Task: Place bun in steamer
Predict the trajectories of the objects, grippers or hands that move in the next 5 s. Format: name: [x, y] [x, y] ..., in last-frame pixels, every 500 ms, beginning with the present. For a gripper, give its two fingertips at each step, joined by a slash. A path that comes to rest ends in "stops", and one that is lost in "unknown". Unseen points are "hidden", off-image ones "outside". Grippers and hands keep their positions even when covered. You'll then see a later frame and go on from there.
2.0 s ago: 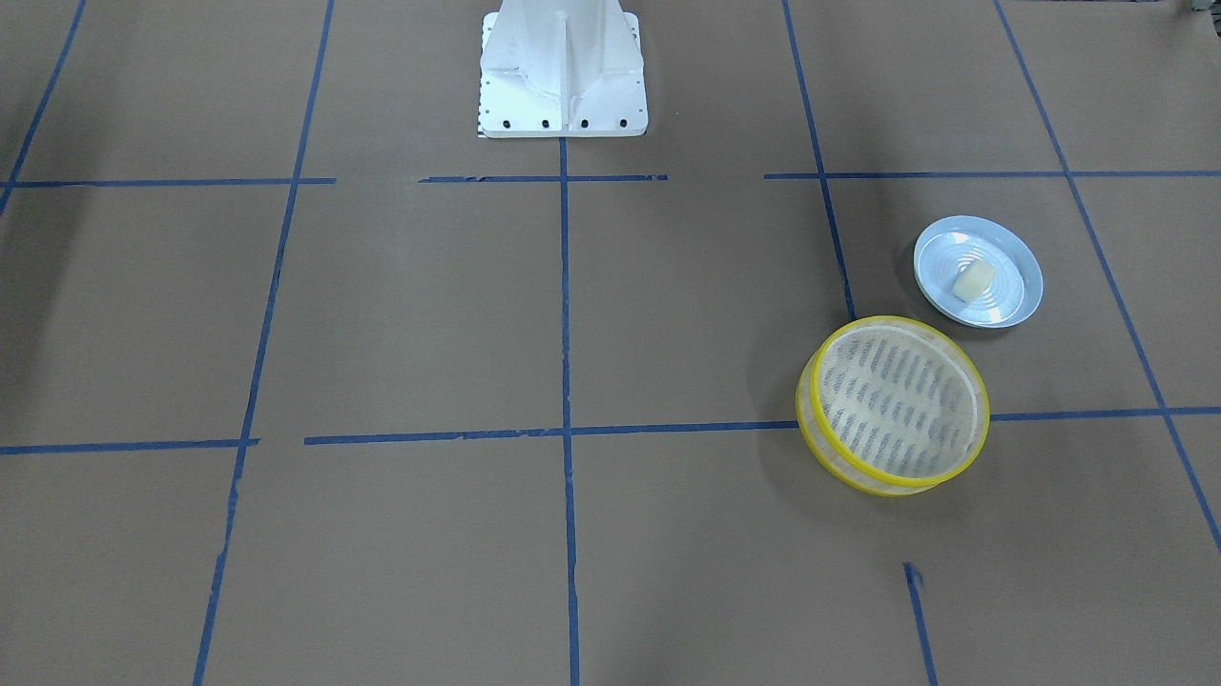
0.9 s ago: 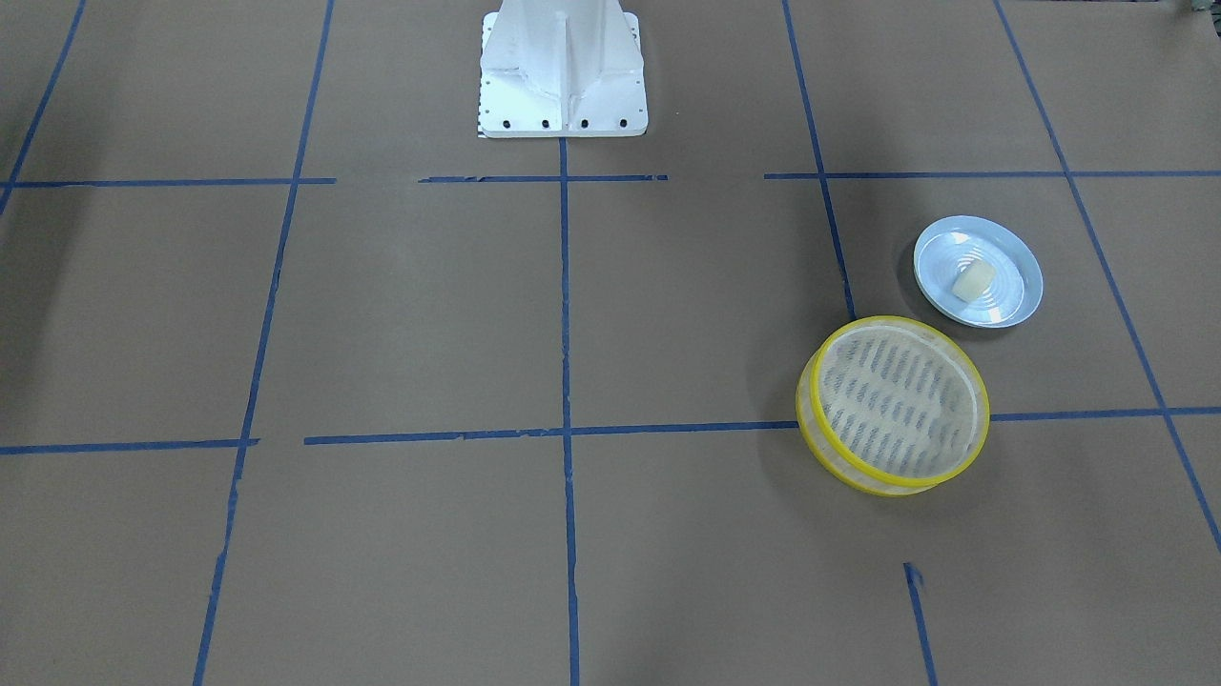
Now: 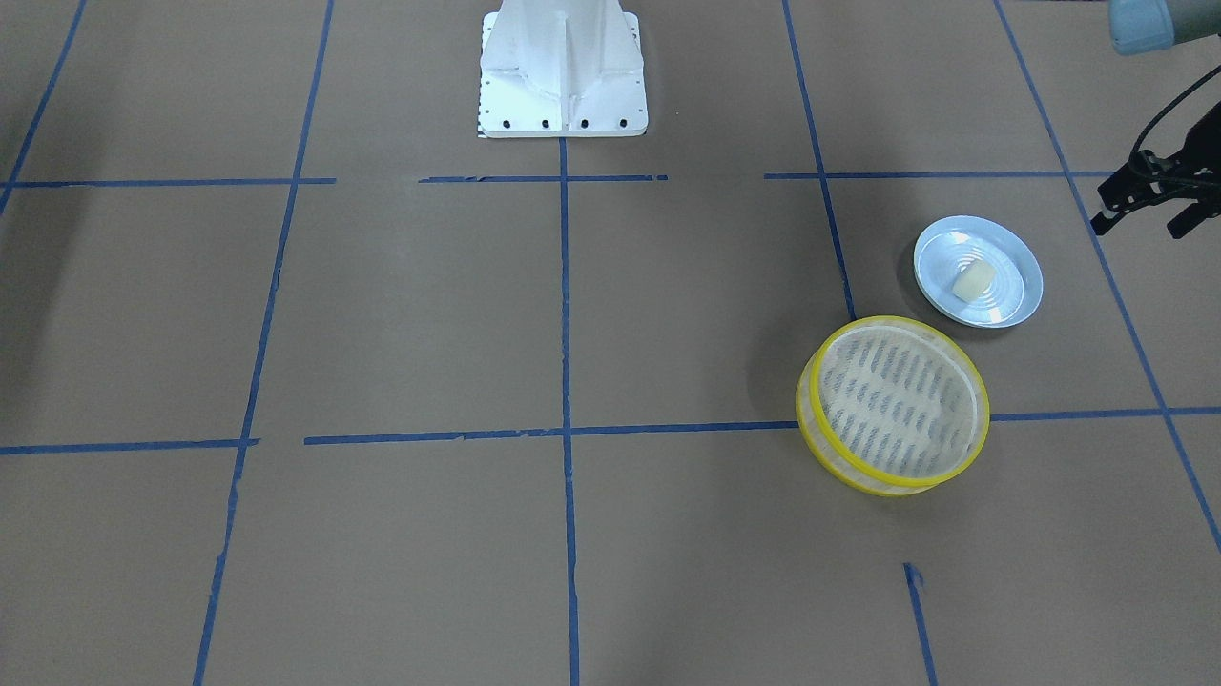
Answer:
small white bun: [971, 280] [971, 280] [971, 280] [971, 280] [971, 280] [971, 280] [971, 280] [971, 281] [974, 283] [998, 270] [1023, 258]
robot's left gripper: [1171, 234]/[1099, 230] [1061, 240]/[995, 242] [1024, 266]/[963, 267] [1015, 266]/[954, 267] [1014, 274]/[955, 274] [1005, 273]/[947, 272] [1000, 274]/[948, 273] [988, 277]/[955, 276] [981, 277]/[960, 276] [984, 263]/[969, 262] [1023, 249]/[1009, 248]

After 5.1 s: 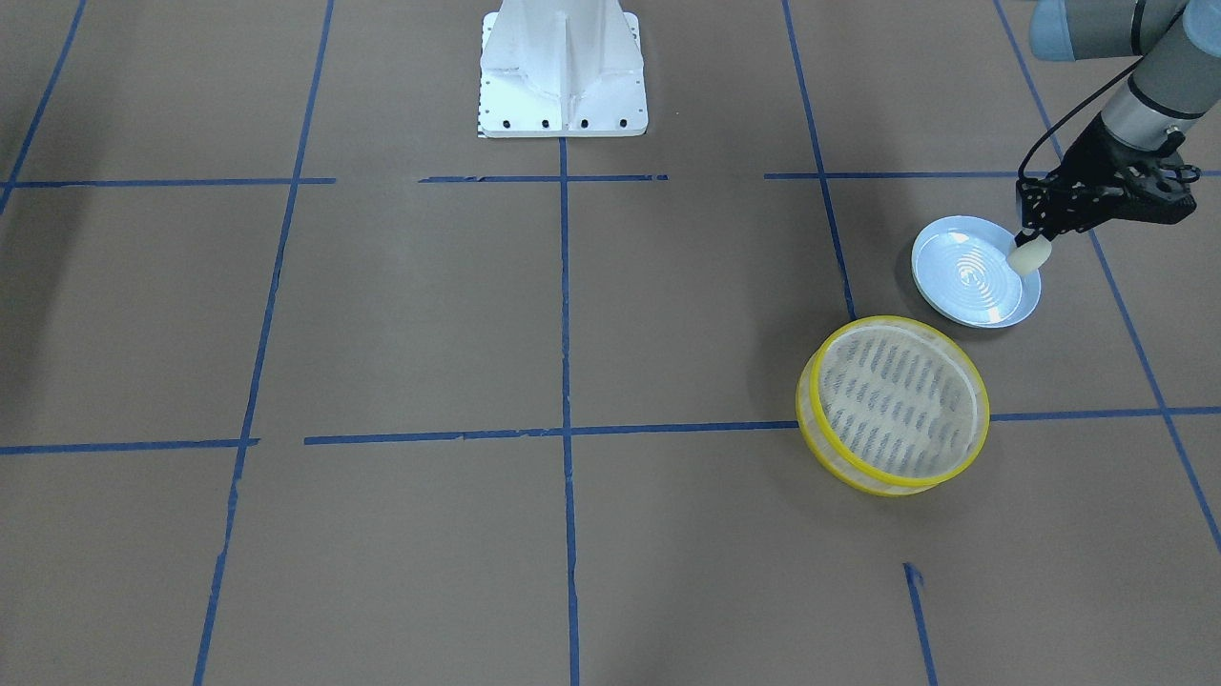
small white bun: [1028, 255] [1028, 293] [989, 336] [916, 384] [896, 396] [891, 398] stops
robot's left gripper: [1034, 248]/[1021, 247] [1047, 275]/[1032, 274] [1011, 335]/[995, 334] [922, 375]/[907, 373] [904, 392]/[887, 391] [923, 391]/[863, 385] [965, 358]/[889, 347] [1151, 325]/[1061, 312] outside outside outside

